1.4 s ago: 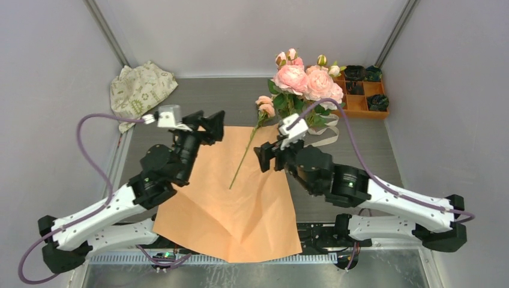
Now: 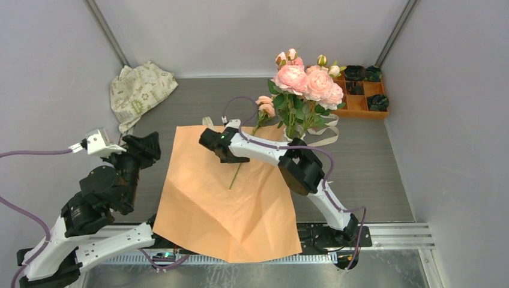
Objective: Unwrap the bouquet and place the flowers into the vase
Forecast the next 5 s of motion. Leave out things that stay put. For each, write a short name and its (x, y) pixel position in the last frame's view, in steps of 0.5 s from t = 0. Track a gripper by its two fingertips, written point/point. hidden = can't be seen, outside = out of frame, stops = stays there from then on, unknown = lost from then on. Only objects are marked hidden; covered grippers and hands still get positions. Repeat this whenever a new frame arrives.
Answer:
peach rose stem: (252, 140) (245, 138) (237, 135) (228, 147) (219, 159) (216, 162) (216, 162) (216, 159) (216, 139) (231, 105) (277, 68)
robot's left gripper: (143, 137)/(157, 131) (148, 138)/(162, 133) (150, 138)/(165, 134) (152, 137)/(167, 132) (158, 136)/(173, 132) (159, 135)/(175, 130) (160, 135)/(177, 131) (160, 136)/(176, 131) (150, 137)/(166, 131) (152, 136)/(169, 131) (159, 135)/(176, 130)
robot's right gripper: (233, 159)/(248, 158) (237, 160)/(242, 160) (235, 161)/(235, 161) (230, 185)/(235, 182) (220, 155)/(229, 152) (217, 157)/(229, 154) (217, 157)/(221, 156) (218, 156)/(218, 156) (217, 134)/(217, 134) (227, 119)/(227, 118) (285, 95)/(285, 95)

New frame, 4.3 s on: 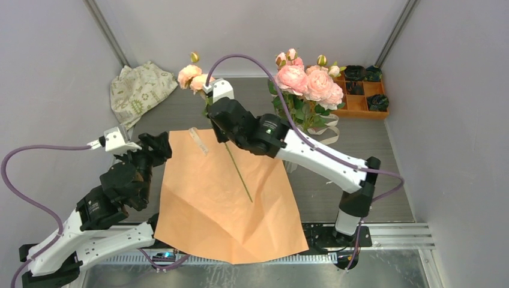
peach rose stem: (213, 121) (268, 72) (297, 62) (305, 59) (292, 69) (302, 77) (312, 80) (309, 78) (306, 75) (299, 77) (301, 88)
robot's left gripper: (150, 137)/(166, 131) (157, 135)/(174, 130) (163, 134)/(180, 129) (169, 132)/(186, 128) (176, 132)/(194, 128) (186, 132)/(203, 130) stops
robot's right gripper: (218, 125)/(218, 125) (267, 102)/(267, 102) (305, 86)/(305, 86) (293, 86)/(293, 86) (292, 91)/(292, 90) (296, 97)/(296, 97) (298, 98)/(298, 98) (296, 95)/(296, 95) (302, 91)/(302, 91) (297, 97)/(297, 97) (296, 107)/(297, 107)

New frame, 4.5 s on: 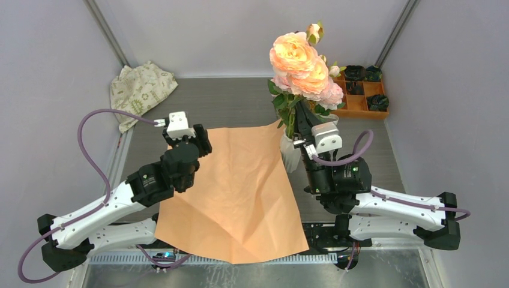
peach rose stem: (299, 76) (300, 87) (302, 98) (302, 110) (298, 121) (295, 124) (294, 130) (303, 135) (304, 138) (301, 141) (301, 142)
bunch of pink roses: (306, 93) (306, 93) (306, 93) (308, 93) (315, 94) (325, 97) (326, 99) stops
white ribbed vase: (292, 151) (292, 151) (292, 151) (293, 152) (295, 154) hidden hidden (301, 162) stops
robot's right gripper: (298, 96)/(298, 96) (295, 106)/(295, 106) (298, 117)/(298, 117) (297, 124)/(297, 124) (295, 133)/(296, 133) (293, 137)/(296, 137) (286, 140)/(300, 138) (287, 136)/(313, 134) (286, 141)/(310, 138) (281, 148)/(303, 143) (277, 155)/(299, 150)

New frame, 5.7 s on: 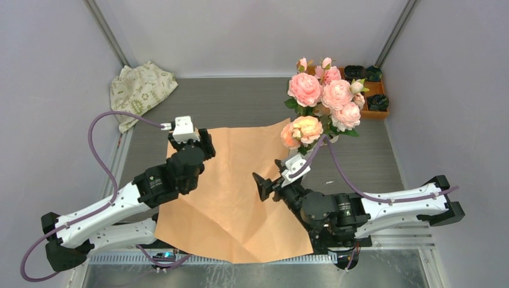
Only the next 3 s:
robot's right gripper: (253, 172)/(274, 160) (232, 161)/(258, 143) (272, 99)/(312, 88) (384, 52)/(423, 59) (430, 43)/(474, 68) (418, 69)/(455, 91) (420, 83)/(456, 109)

